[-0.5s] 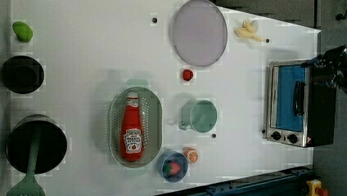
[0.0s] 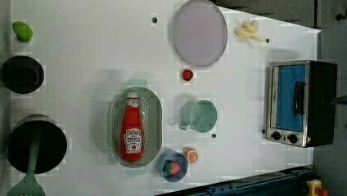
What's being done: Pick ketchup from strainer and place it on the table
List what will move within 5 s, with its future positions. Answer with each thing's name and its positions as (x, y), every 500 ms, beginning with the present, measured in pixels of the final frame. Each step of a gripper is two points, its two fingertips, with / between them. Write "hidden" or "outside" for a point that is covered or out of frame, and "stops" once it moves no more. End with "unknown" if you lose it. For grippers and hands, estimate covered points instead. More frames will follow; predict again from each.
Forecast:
red ketchup bottle: (132, 129) (132, 129) (132, 129) (132, 129) (132, 129) (132, 129) (132, 129) (130, 132) (139, 140) (169, 121) (227, 91)
robot gripper: (330, 101)/(345, 103) (267, 113)/(285, 114) (204, 124)/(223, 125) (146, 133)/(166, 135) (136, 132)/(157, 133) (127, 132)/(149, 132) (119, 131)/(141, 132) (119, 132)/(140, 134) (126, 140)/(149, 141) (155, 120)/(178, 121) (214, 89)/(234, 91)

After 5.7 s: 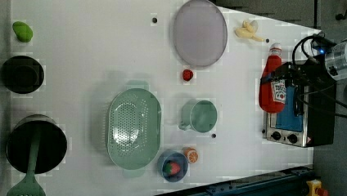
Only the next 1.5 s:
red ketchup bottle: (273, 81) (256, 89) (240, 97) (223, 105)
robot gripper: (260, 81)/(279, 83) (255, 84)/(274, 85) (250, 86)/(268, 87) (244, 88)/(263, 90)

